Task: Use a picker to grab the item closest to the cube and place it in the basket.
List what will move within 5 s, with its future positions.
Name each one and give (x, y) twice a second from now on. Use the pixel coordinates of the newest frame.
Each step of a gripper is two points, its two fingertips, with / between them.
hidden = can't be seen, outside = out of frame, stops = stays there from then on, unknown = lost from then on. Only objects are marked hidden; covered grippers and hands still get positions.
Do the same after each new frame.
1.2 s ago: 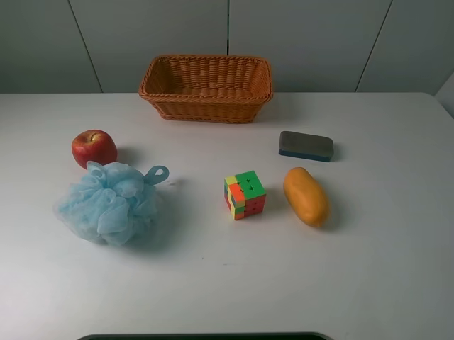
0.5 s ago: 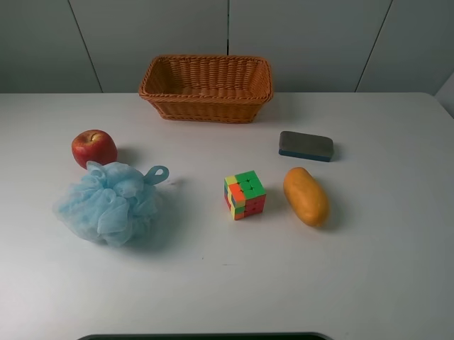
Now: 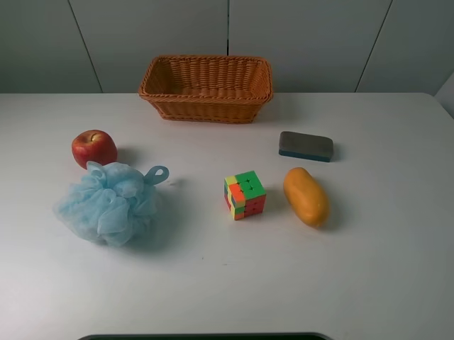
orange-yellow mango: (306, 196) (306, 196) (306, 196) (306, 196) (306, 196) (307, 196) (308, 194) (309, 143) (285, 26) (210, 12) (205, 60)
black robot gripper: outside outside (336, 101)/(340, 98) (317, 145)/(335, 136) (295, 197)/(329, 182) (290, 209)/(326, 194) (290, 211)/(323, 196) (292, 160)/(325, 145) (265, 44)/(303, 29) (195, 24)/(223, 14) (194, 76)/(218, 66)

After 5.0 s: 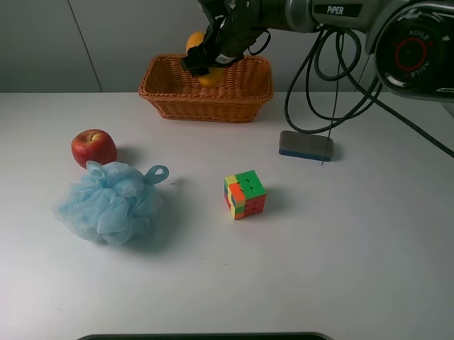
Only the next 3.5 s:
orange-yellow mango: (205, 59) (199, 78) (194, 90) stops

